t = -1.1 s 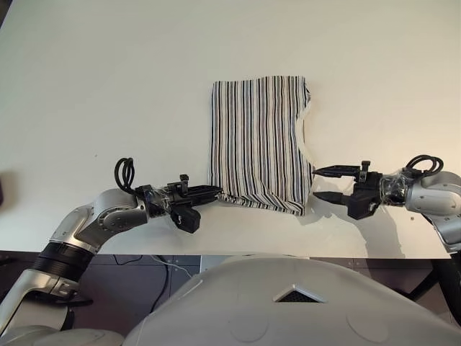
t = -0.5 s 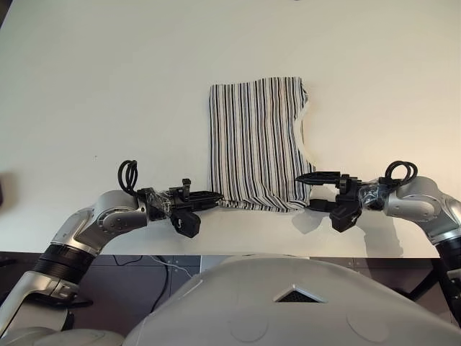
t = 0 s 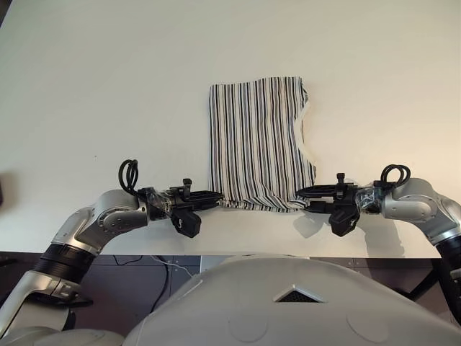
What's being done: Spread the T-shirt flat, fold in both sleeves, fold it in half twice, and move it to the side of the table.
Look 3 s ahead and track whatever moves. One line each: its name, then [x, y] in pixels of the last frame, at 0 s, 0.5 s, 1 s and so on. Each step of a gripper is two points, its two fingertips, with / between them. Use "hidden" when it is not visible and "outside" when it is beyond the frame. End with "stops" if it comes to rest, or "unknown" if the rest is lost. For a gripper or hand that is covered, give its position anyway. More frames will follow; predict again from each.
striped T-shirt: [260, 145] [264, 159] [268, 153] [264, 145] [290, 118] [361, 86] [440, 97]
left gripper: [224, 195]/[220, 203] [225, 205]/[221, 213] [223, 156]/[223, 163] [217, 103]/[222, 110] [198, 60]/[208, 68] [186, 50]/[200, 56] [184, 74]/[198, 76]
right gripper: [295, 192]/[302, 208] [315, 205]/[319, 213] [329, 141]/[327, 152] [294, 113]/[291, 124] [299, 100]/[297, 112] [334, 82]/[328, 88] [340, 63]/[328, 64]

